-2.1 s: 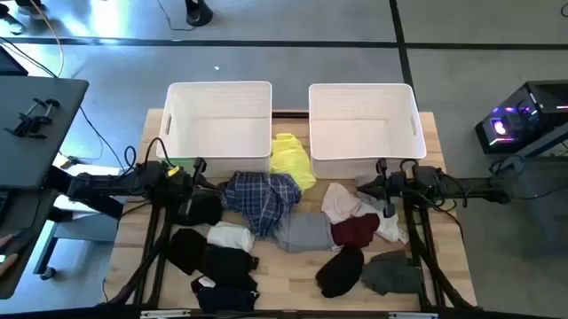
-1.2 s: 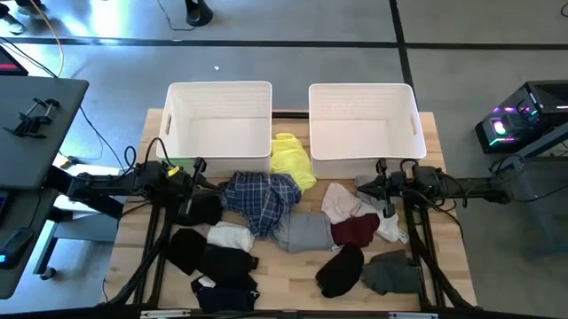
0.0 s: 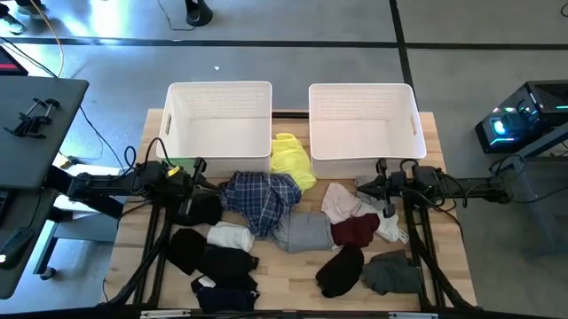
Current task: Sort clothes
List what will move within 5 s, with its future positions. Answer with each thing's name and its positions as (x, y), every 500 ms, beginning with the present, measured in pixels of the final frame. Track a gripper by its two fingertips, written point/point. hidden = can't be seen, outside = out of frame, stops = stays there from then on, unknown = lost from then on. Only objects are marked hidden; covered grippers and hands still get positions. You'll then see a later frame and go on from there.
black folded garment: (340, 271) (340, 271) (340, 271) (340, 271) (340, 271) (336, 276) (328, 220) (337, 144) (354, 143) (357, 147) (358, 149)
robot's right gripper: (357, 188)/(357, 188) (357, 188)/(357, 188) (374, 205)/(374, 205) (346, 233)/(346, 233) (339, 265)/(335, 254) (338, 277)/(336, 270) (313, 223)/(313, 222) (349, 105)/(349, 105) (353, 132)/(353, 132) (353, 142)/(356, 139) (358, 125)/(366, 119)

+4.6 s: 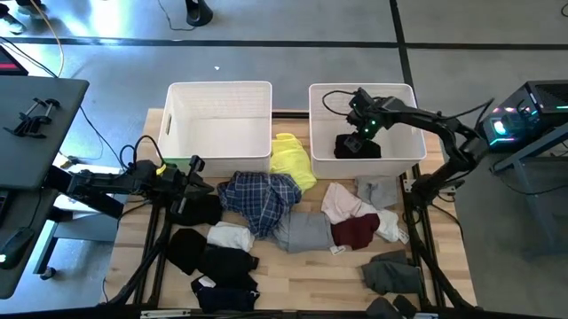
pale pink garment: (344, 204) (344, 204) (344, 204) (344, 204) (330, 200) (312, 204) (305, 209) (304, 210) (297, 198) (267, 136) (243, 111)
robot's left gripper: (215, 190)/(215, 190) (218, 181)/(218, 181) (222, 182)/(222, 182) (223, 190)/(223, 190) (238, 205)/(238, 205) (261, 218)/(261, 221) (294, 203)/(292, 219) (307, 209)/(305, 223) (304, 217)/(304, 218) (280, 144)/(280, 144) (243, 113)/(243, 113)
robot's right gripper: (356, 142)/(361, 137) (353, 126)/(360, 120) (321, 206)/(322, 197) (339, 210)/(345, 204) (330, 201)/(331, 200) (313, 203)/(313, 203) (304, 213)/(304, 213) (301, 217)/(301, 216) (303, 220)/(304, 212) (320, 223)/(322, 215) (320, 221)/(323, 213)

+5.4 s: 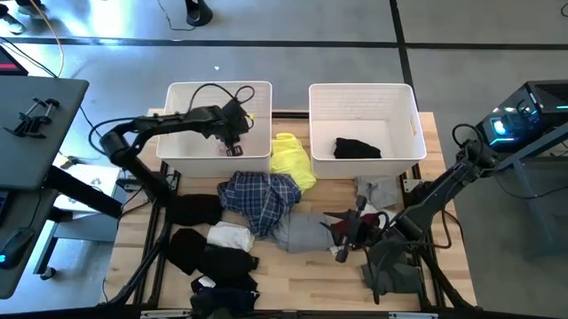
maroon garment: (354, 230) (354, 230) (354, 230) (354, 232) (346, 216) (337, 201) (338, 173) (352, 128) (354, 136) stops
robot's left gripper: (236, 138)/(236, 138) (234, 122)/(238, 131) (247, 124)/(250, 136) (261, 175)/(259, 188) (262, 200)/(261, 211) (263, 203)/(263, 214) (273, 223)/(271, 234) (281, 232)/(278, 243) stops
robot's right gripper: (321, 221)/(324, 213) (330, 227)/(334, 219) (367, 237)/(373, 230) (366, 245)/(371, 237) (356, 237)/(356, 235) (341, 209)/(341, 209) (340, 171)/(340, 171) (365, 118)/(365, 118) (360, 131)/(360, 131) (368, 121)/(374, 117) (349, 172)/(352, 167)

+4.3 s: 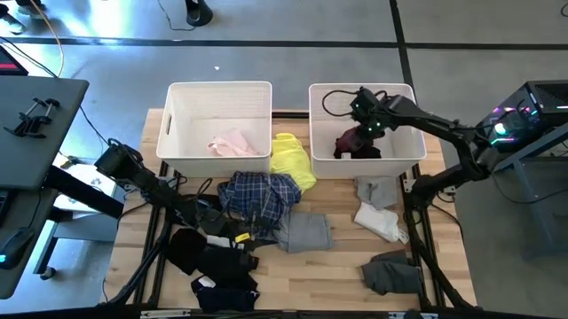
small off-white garment: (381, 222) (381, 222) (381, 222) (381, 222) (351, 217) (313, 214) (300, 215) (298, 217) (296, 218) (253, 138) (234, 120)
robot's left gripper: (280, 231)/(279, 243) (280, 231)/(279, 242) (280, 231)/(279, 243) (281, 231)/(279, 242) (281, 231)/(279, 243) (284, 234)/(281, 245) (300, 210)/(297, 227) (298, 216)/(294, 226) (295, 219)/(295, 219) (249, 142)/(249, 142) (223, 114)/(223, 114)
robot's right gripper: (360, 137)/(364, 134) (355, 132)/(361, 127) (360, 221)/(363, 216) (371, 231)/(376, 224) (350, 223)/(351, 222) (309, 217)/(309, 216) (304, 222)/(304, 221) (304, 222)/(304, 221) (306, 223)/(309, 214) (312, 220)/(316, 210) (312, 219)/(316, 209)

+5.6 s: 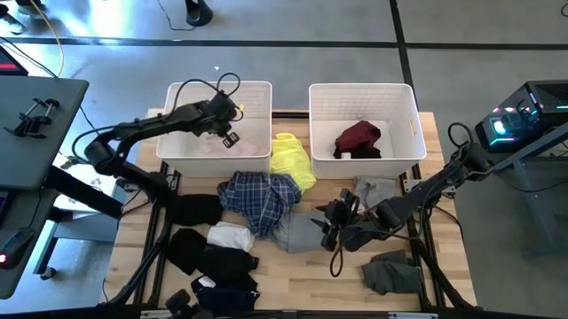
white folded garment: (231, 237) (231, 237) (231, 237) (231, 237) (231, 237) (231, 237) (231, 237) (231, 237) (239, 240) (252, 203) (240, 134)
robot's left gripper: (224, 124)/(225, 126) (222, 121)/(229, 129) (231, 125)/(233, 135) (235, 199)/(232, 205) (240, 227)/(238, 230) (252, 244)/(251, 246) (262, 240)/(261, 243) (237, 229)/(237, 238) (242, 238)/(242, 239) (259, 221)/(259, 222) (223, 120)/(223, 121)
robot's right gripper: (312, 218)/(316, 208) (312, 218)/(316, 208) (312, 218)/(316, 208) (312, 217)/(316, 208) (312, 218)/(316, 209) (319, 247)/(321, 236) (312, 253)/(312, 242) (310, 250)/(310, 240) (308, 246)/(309, 236) (304, 230)/(308, 220) (303, 228)/(307, 218)

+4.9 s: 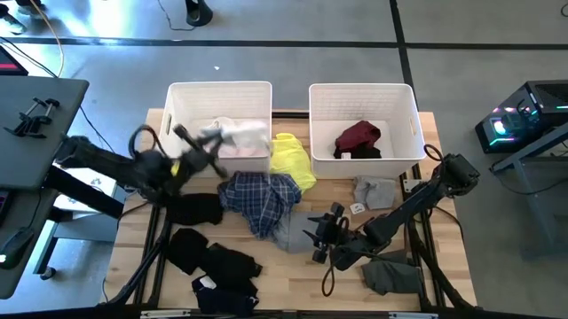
white folded garment: (241, 136) (233, 127) (225, 136) (221, 140) stops
blue plaid garment: (260, 200) (260, 200) (260, 200) (260, 200) (260, 200) (260, 200) (259, 200) (257, 196) (278, 165) (343, 96) (380, 65)
robot's left gripper: (227, 129)/(228, 129) (227, 116)/(228, 117) (226, 130)/(227, 132) (224, 120)/(232, 130) (238, 125)/(242, 137) (245, 169)/(247, 178) (242, 192)/(244, 200) (237, 192)/(239, 200) (228, 194)/(231, 202) stops
robot's right gripper: (303, 229)/(307, 219) (289, 228)/(291, 217) (282, 229)/(283, 218) (281, 229)/(283, 218) (269, 227)/(269, 215) (265, 208)/(267, 191) (261, 209)/(263, 195) (262, 202)/(262, 201) (283, 162)/(284, 162) (401, 53)/(402, 53) (390, 69)/(391, 69)

